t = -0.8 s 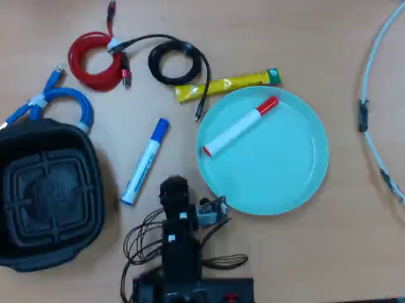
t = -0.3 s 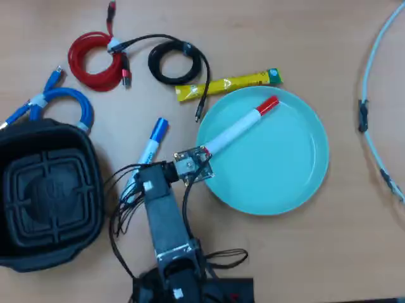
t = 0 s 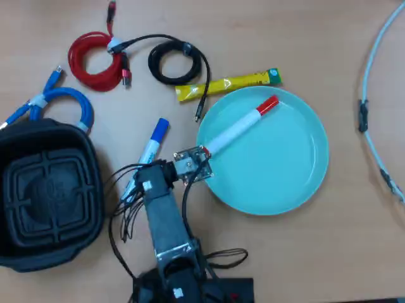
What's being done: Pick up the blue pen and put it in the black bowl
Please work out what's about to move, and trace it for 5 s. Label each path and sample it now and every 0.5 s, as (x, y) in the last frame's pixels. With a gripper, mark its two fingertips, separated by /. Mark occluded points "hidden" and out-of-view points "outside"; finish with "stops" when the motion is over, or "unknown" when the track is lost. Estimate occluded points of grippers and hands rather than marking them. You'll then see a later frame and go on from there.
blue-capped marker pen: (146, 162) (144, 161) (144, 161) (144, 161) (144, 161) (144, 161) (144, 161) (144, 161) (143, 161) (134, 163) (118, 165)
gripper: (159, 181)/(159, 181) (146, 166)/(147, 167) (135, 160)/(148, 168) (121, 156)/(142, 163) (117, 158)/(139, 163) (118, 161)/(139, 165) (124, 164)/(153, 173) (127, 161)/(153, 170) (149, 163)/(151, 164) (146, 157)/(148, 158) (121, 150)/(123, 152)

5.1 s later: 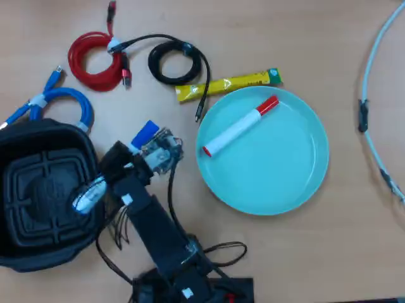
blue-capped marker pen: (115, 166) (71, 167) (34, 175) (36, 179) (39, 182) stops
gripper: (113, 148)/(115, 150) (65, 144)/(67, 147) (20, 157)/(22, 159) (14, 173)/(16, 175) (18, 174)/(32, 183) (19, 174)/(39, 185) (39, 168)/(39, 168) (102, 124)/(102, 124) (168, 158)/(168, 158) (174, 170)/(174, 170) (175, 180)/(175, 180)

